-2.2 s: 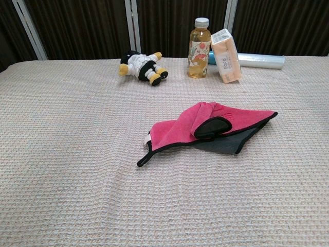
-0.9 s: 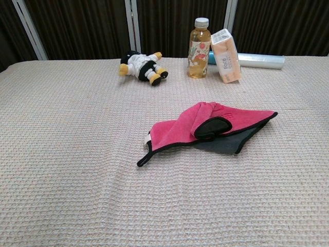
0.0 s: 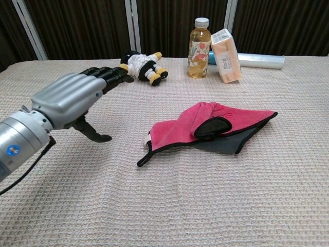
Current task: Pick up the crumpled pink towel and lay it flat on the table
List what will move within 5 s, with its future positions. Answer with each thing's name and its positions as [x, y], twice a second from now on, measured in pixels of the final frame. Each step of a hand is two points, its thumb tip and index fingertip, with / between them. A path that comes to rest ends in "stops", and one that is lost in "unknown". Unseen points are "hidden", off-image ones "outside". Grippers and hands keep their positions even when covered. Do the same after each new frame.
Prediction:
pink towel: [208, 129] [208, 129] [211, 128] [214, 127] [214, 126] [216, 121] [227, 96] [234, 76] [206, 63] [172, 59] [185, 67]
left robot hand: [112, 138]/[134, 80] [146, 153]/[171, 101] [156, 143]/[178, 99] [161, 132]/[176, 103] [163, 126]/[164, 122] [166, 93]/[167, 89] [208, 26]/[210, 21] [246, 3]/[248, 1] outside outside outside
right robot hand: outside outside outside outside outside outside outside [292, 105]/[286, 62] [291, 109]/[285, 67] [295, 110]/[289, 69] [301, 112]/[296, 71]

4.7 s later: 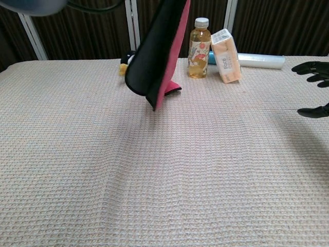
pink towel: [157, 59] [210, 75] [245, 69] [248, 76] [245, 75] [247, 67] [248, 65] stops
right robot hand: [297, 111]/[291, 70] [305, 113]/[300, 72] [281, 118]/[278, 83] [274, 112]/[276, 100] [264, 119]/[265, 107] [251, 117]/[250, 101] [254, 113]/[255, 95] [262, 111]/[273, 80] [254, 110]/[266, 84] [255, 108]/[265, 88] [269, 101]/[271, 93]

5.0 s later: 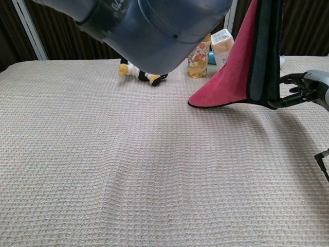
pink towel: [249, 64] [248, 64] [247, 64] [244, 62] [229, 51] [210, 51] [206, 50] [209, 51] [211, 81] [212, 106] [210, 124]
left robot hand: outside outside outside outside outside outside outside [154, 2]/[155, 0] [139, 56]/[139, 52] [126, 103]/[127, 99] [126, 138]/[127, 135]
right robot hand: [268, 102]/[270, 93] [282, 94]/[282, 86] [288, 88]/[289, 81] [291, 76]/[290, 67] [294, 47]/[293, 38] [281, 19]/[279, 12] outside [276, 10]/[276, 4] [286, 61]/[284, 55] [295, 102]/[292, 97] [295, 132]/[293, 126]

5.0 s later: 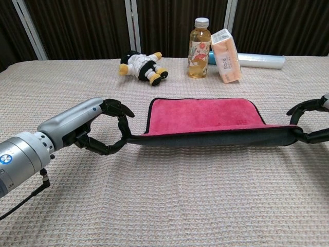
pink towel: [210, 125] [218, 127] [216, 137] [216, 137] [216, 137] [216, 137] [215, 143] [211, 149] [208, 152] stops
left robot hand: [126, 140]/[127, 137] [124, 161]/[128, 151] [114, 163]/[128, 126] [93, 166]/[115, 126] [132, 164]/[160, 146] [158, 183]/[184, 171] [142, 196]/[171, 184] [120, 202]/[152, 190] [107, 200]/[140, 172] [103, 166]/[132, 91] outside
right robot hand: [295, 134]/[293, 128] [301, 147]/[296, 139] [302, 152]/[299, 105] outside outside outside outside outside outside outside outside

